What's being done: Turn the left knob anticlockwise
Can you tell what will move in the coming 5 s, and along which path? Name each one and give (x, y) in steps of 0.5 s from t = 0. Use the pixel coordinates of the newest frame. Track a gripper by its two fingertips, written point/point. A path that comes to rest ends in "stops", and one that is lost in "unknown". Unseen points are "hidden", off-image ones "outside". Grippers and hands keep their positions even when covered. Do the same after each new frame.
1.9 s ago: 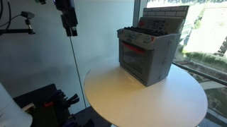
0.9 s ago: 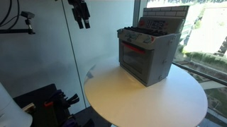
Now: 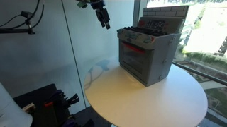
gripper: (109, 29)/(105, 27) (112, 30)/(109, 28) (112, 30)/(109, 28) (114, 32)/(110, 28) (114, 33)/(111, 28) stops

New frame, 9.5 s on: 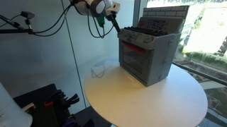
gripper: (119, 32)/(115, 25) (120, 32)/(118, 29) (120, 32)/(119, 31) stops

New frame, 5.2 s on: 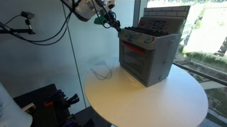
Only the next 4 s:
gripper: (121, 31)/(119, 31) (124, 31)/(119, 30) (124, 31)/(119, 29) (118, 32)/(114, 31) (111, 33)/(107, 31) (103, 31)/(100, 30) (97, 26)/(95, 25) (93, 23)/(92, 22) (88, 20)/(89, 19)

